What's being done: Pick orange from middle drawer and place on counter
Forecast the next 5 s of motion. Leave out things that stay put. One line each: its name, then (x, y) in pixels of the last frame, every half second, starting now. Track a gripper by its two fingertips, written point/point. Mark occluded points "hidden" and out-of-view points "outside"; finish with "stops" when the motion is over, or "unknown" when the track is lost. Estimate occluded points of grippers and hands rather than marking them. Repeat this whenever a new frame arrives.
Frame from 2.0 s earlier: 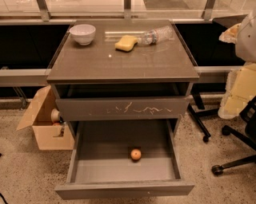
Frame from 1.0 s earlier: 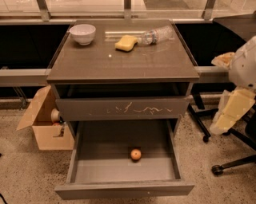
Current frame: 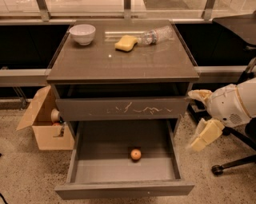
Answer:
robot gripper with yellow fingers: (188, 94)/(188, 149) (181, 102)/(182, 156) (168, 117)/(171, 168) (163, 122)/(168, 171) (159, 125)/(164, 171) (154, 131)/(159, 172) (148, 134)/(152, 174) (145, 133)/(149, 172) (145, 133)/(148, 172) (142, 133)/(146, 170) (138, 133)/(143, 169)

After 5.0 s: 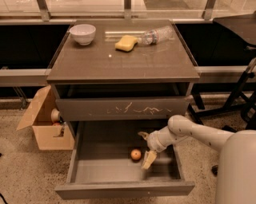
orange: (136, 154) (136, 154) (136, 154) (138, 153) (143, 151) (148, 148) (154, 144) (153, 143) (150, 136) (152, 126) (155, 118)
robot gripper with yellow fingers: (138, 133)/(143, 169) (135, 134)/(141, 169) (132, 140)/(137, 166) (131, 145)/(135, 162) (136, 144)/(139, 159) (140, 142)/(143, 155) (146, 139)/(149, 151) (145, 137)/(148, 150) (141, 132)/(145, 144) (142, 122)/(147, 135) (143, 114)/(150, 128)

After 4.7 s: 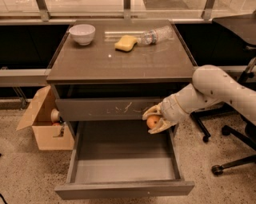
orange: (154, 122) (155, 116) (161, 101) (168, 80) (174, 65) (175, 56) (172, 53) (168, 53) stops
robot gripper with yellow fingers: (143, 118)/(149, 132) (143, 112)/(150, 127) (149, 96)/(155, 111) (157, 74)/(161, 91) (162, 58)/(165, 75) (165, 48)/(166, 64) (164, 45)/(163, 59) (161, 45)/(160, 58) (161, 47)/(159, 58) (162, 45)/(160, 59) (164, 38)/(161, 63)

